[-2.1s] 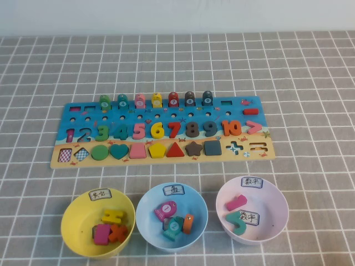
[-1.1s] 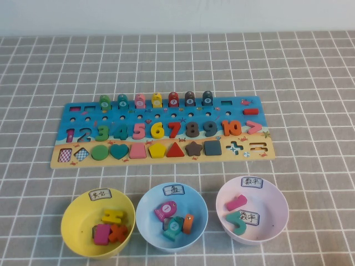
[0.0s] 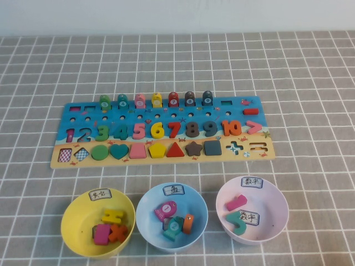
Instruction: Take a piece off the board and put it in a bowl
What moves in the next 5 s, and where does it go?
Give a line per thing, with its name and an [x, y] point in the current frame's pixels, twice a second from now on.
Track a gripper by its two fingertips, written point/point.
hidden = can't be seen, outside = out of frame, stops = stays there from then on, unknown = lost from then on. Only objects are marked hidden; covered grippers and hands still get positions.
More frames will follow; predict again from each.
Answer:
robot's left gripper: outside [36, 179]/[36, 179] [66, 140]/[66, 140] [86, 132]/[86, 132] [86, 134]/[86, 134] [93, 137]/[94, 139] [98, 132]/[97, 153] [97, 142]/[93, 163] [98, 136]/[94, 158] [99, 138]/[96, 159] [102, 139]/[98, 160]

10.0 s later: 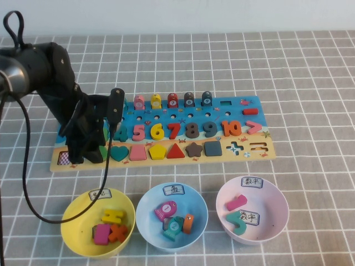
green round block: [100, 154] [102, 137] [87, 117] hidden hidden hidden hidden hidden hidden [95, 235] [95, 235]
robot's left gripper: [100, 147]/[98, 159] [101, 131]/[101, 143] [80, 111]/[92, 117] [57, 148]/[73, 153] [36, 216]/[54, 220] [53, 210]/[69, 213] [80, 222]/[95, 228] [88, 222]/[103, 227] [83, 224]/[106, 231] [76, 204]/[79, 205] [27, 211]/[28, 211]

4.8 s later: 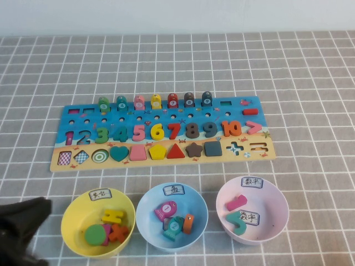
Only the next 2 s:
robot's left gripper: [45, 206]/[46, 206] [21, 215]/[21, 215] outside outside outside

